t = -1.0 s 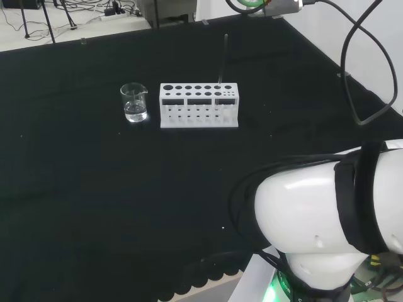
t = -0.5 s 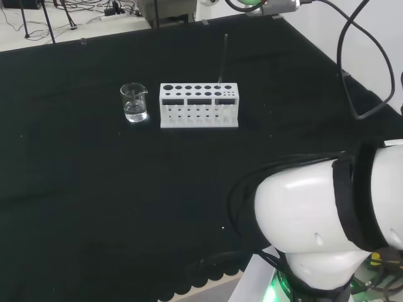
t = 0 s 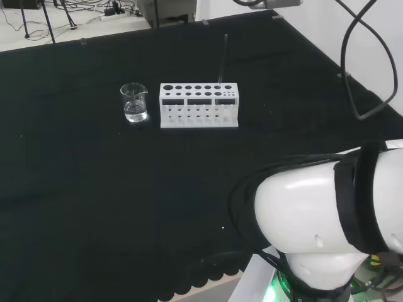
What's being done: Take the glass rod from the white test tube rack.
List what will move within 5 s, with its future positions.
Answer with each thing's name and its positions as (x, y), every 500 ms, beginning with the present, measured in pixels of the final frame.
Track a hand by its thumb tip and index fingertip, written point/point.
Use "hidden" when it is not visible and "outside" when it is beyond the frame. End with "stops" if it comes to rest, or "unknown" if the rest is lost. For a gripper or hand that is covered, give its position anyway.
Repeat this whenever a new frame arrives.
white robot hand: outside outside outside outside outside outside outside (217, 7)/(215, 11) (217, 23)/(215, 28) (219, 33)/(217, 38) (219, 40)/(218, 44)

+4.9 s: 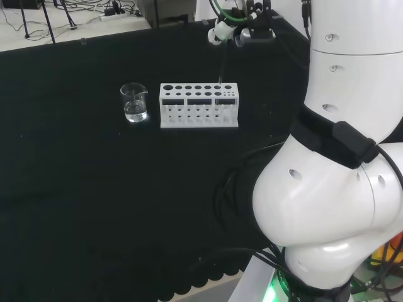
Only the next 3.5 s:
glass rod: (221, 75) (222, 75) (222, 75) (222, 75) (220, 75) (219, 74) (218, 56) (220, 30)
white robot hand: (219, 38)/(217, 43) (220, 47)/(220, 51) (223, 45)/(223, 49) (224, 45)/(224, 48) (224, 45)/(221, 49) (223, 43)/(218, 47) (221, 24)/(217, 28) outside

